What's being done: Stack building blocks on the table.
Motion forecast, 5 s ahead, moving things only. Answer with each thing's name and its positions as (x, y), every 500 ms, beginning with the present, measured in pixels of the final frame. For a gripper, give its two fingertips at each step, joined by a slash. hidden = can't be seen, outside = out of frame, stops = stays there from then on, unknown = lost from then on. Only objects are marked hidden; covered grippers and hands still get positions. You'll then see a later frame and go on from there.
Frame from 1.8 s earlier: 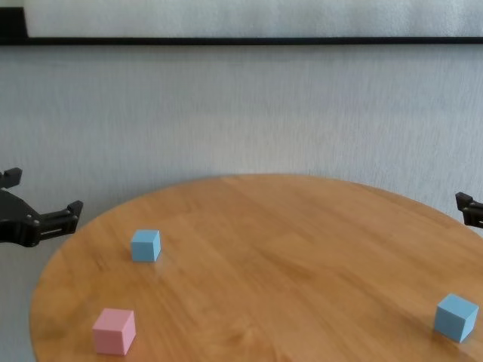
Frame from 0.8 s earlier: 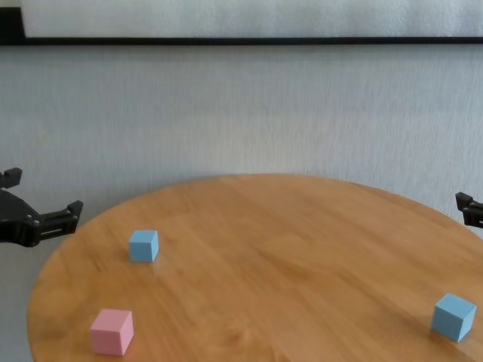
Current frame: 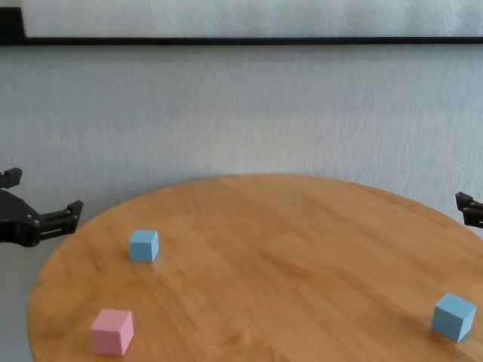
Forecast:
robot's left gripper: (14, 166)/(71, 197) (26, 173)/(80, 205) (46, 208)/(95, 238) (60, 245)/(109, 269) (75, 275)/(126, 296) (65, 279)/(120, 299) (63, 279)/(119, 297) (65, 292)/(122, 308) (68, 301)/(125, 318) (75, 307)/(131, 324) (78, 307)/(133, 323)

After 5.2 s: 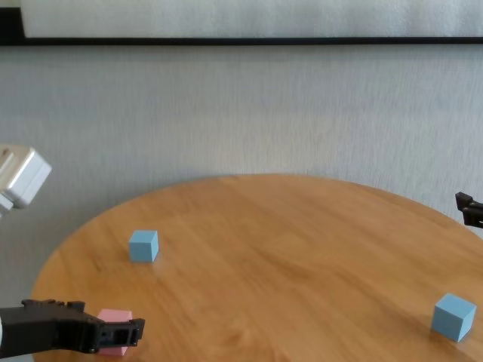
pink cube: (112, 332) (112, 332) (111, 331) (108, 328) (111, 322) (120, 312) (129, 301) (173, 279) (219, 287) (247, 293) (272, 297)
robot's left gripper: (77, 306)/(133, 322) (77, 305)/(132, 321) (82, 306)/(128, 319) (90, 308)/(120, 317) (93, 309)/(116, 316) (100, 305)/(122, 312) (121, 284)/(141, 293) (170, 262)/(187, 274) (218, 267)/(234, 281) (245, 278)/(261, 292) (269, 279)/(284, 293)

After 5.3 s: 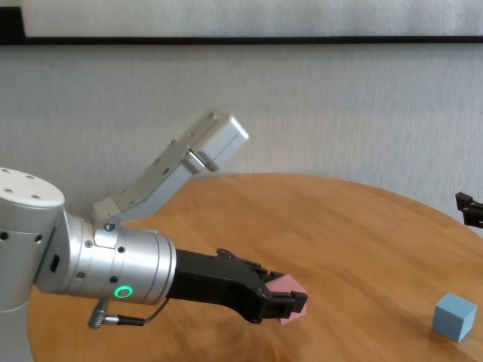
pink cube: (286, 299) (292, 310) (291, 315) stops
robot's left gripper: (279, 280)/(295, 295) (286, 289)/(301, 304) (285, 293)/(301, 308) (284, 291)/(302, 309) (280, 286)/(308, 313) (282, 271)/(321, 306) (259, 215)/(306, 243) (191, 150)/(243, 169) (176, 141)/(230, 158) (183, 145)/(236, 163) (186, 147)/(239, 165)
robot's right gripper: (457, 197)/outside (457, 197)/outside (457, 197)/outside (457, 197)/outside (457, 197)/outside (457, 197)/outside (457, 197)/outside (457, 197)/outside (453, 204)/outside (452, 257)/outside (458, 305)/outside

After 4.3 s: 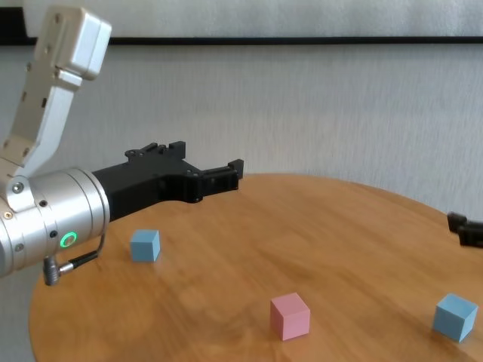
blue cube: (454, 318) (454, 318) (454, 318) (454, 318) (454, 318) (454, 318) (454, 318) (454, 318) (451, 317) (422, 308) (360, 284)
robot's right gripper: (452, 229)/outside (457, 293)/outside (448, 306)/outside (429, 307)/(469, 277) (420, 316)/(459, 287) (420, 321)/(459, 293) (421, 319)/(457, 294) (427, 314)/(451, 297) (430, 311)/(446, 300) (395, 300)/(410, 289) (333, 288)/(350, 276)

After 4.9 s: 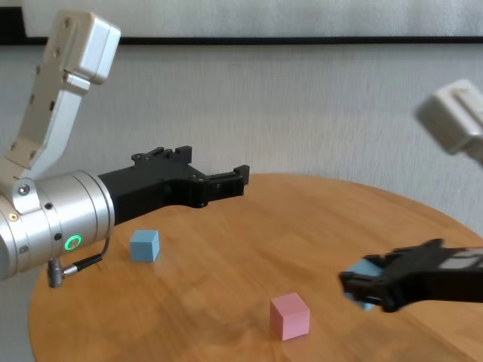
blue cube: (365, 284) (339, 284) (314, 283) (299, 286) (291, 292) stops
robot's right gripper: (343, 289)/(361, 277) (302, 289)/(321, 277) (284, 280)/(303, 269) (272, 280)/(292, 270) (267, 284)/(286, 274) (266, 286)/(285, 276) (266, 286)/(286, 275) (262, 288)/(289, 273) (252, 289)/(298, 265) (269, 238)/(323, 211) (305, 185)/(361, 152)

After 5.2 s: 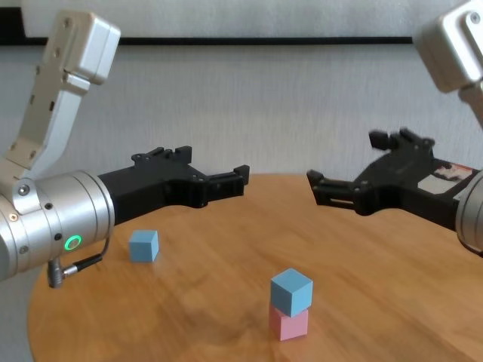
robot's left gripper: (188, 149)/(240, 167) (188, 149)/(240, 167) (187, 149)/(240, 167) (178, 150)/(231, 164) (155, 168)/(208, 179) (138, 195)/(188, 205) (123, 209)/(173, 217) (124, 218)/(173, 226) (122, 222)/(170, 233) (117, 223)/(165, 234) (119, 228)/(167, 238)
robot's right gripper: (309, 178)/(365, 143) (311, 176)/(368, 140) (317, 181)/(374, 149) stops

